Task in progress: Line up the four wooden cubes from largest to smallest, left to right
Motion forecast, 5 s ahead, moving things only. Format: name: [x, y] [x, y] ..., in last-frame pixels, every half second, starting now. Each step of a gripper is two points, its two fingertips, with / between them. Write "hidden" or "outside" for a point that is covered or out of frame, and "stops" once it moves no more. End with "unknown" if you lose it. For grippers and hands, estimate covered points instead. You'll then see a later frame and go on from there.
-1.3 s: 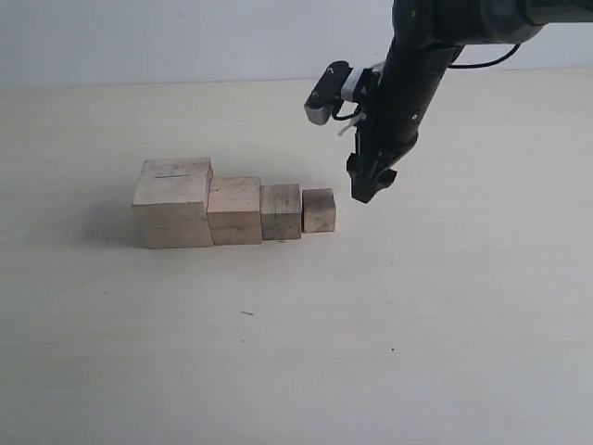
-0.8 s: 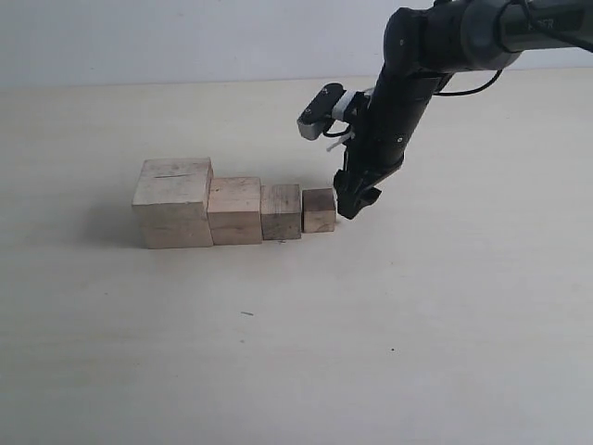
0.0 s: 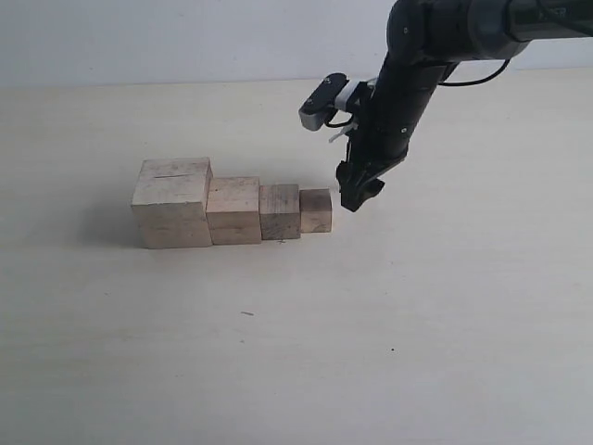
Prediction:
robot's right gripper: [347, 209]/[368, 177] [347, 197]/[372, 167] [339, 208]/[366, 180] [334, 209]/[361, 182] [350, 188]/[379, 162] [362, 121]/[362, 121] [422, 30]/[423, 30] [435, 20]/[436, 20] outside outside outside

